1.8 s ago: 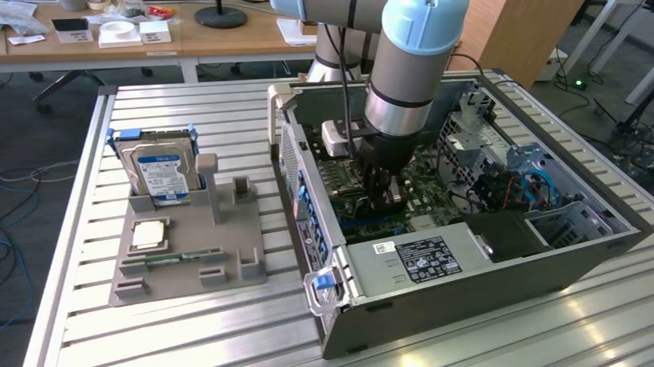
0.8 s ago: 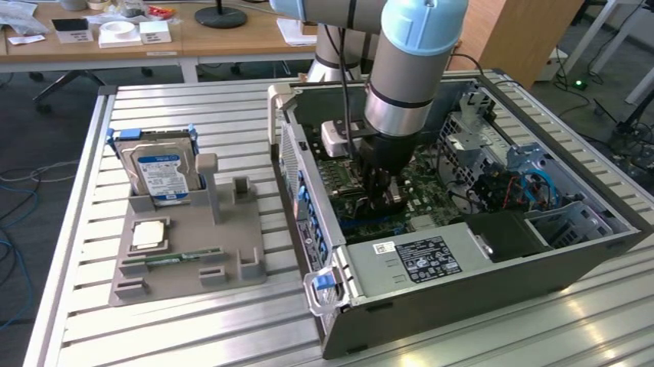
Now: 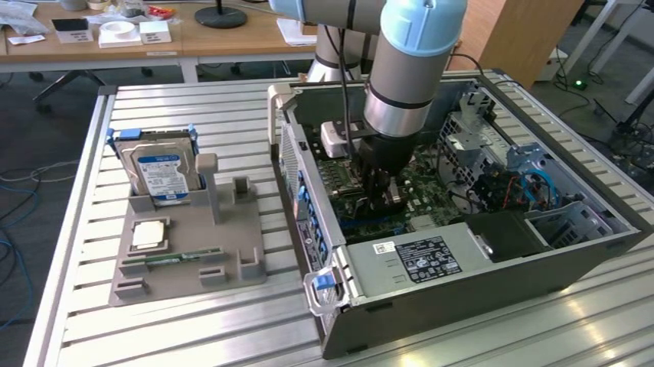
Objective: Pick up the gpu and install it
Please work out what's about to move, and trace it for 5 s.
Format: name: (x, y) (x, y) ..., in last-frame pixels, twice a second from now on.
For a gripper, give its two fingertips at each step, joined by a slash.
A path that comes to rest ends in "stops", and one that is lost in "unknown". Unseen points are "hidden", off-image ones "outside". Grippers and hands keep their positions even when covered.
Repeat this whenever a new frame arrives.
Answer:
gripper: (365, 205)/(368, 213) (365, 206)/(368, 214) (365, 206)/(368, 214) (365, 205)/(368, 214) (363, 202)/(370, 216) (364, 202)/(370, 216) (364, 199)/(371, 213) (365, 195)/(371, 209) (366, 190)/(373, 204) (367, 184)/(374, 198) (369, 178)/(375, 192)

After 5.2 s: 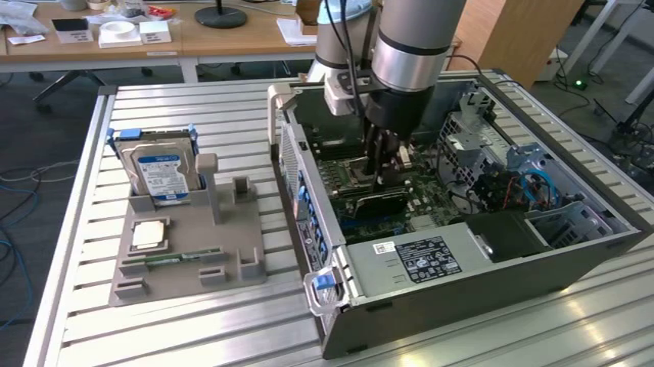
gripper: (369, 176)/(376, 190) (370, 173)/(377, 187) (370, 173)/(377, 187) (370, 173)/(377, 187) (370, 173)/(377, 187) (372, 178)/(374, 183) (373, 180)/(373, 180) (374, 180)/(374, 180) (375, 181)/(375, 181) (374, 185)/(374, 185) (373, 188)/(373, 189)

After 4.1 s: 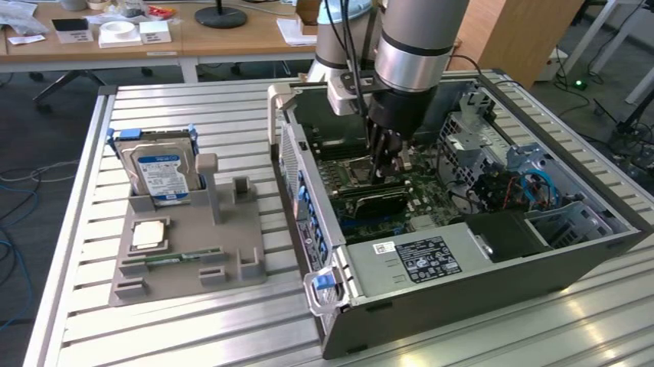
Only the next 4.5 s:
gripper: (375, 182)/(375, 182) (374, 185)/(374, 186) (373, 189)/(373, 189) (372, 189)/(372, 189) (371, 190)/(371, 191) (371, 192)/(371, 192) (374, 201)/(374, 201) stops

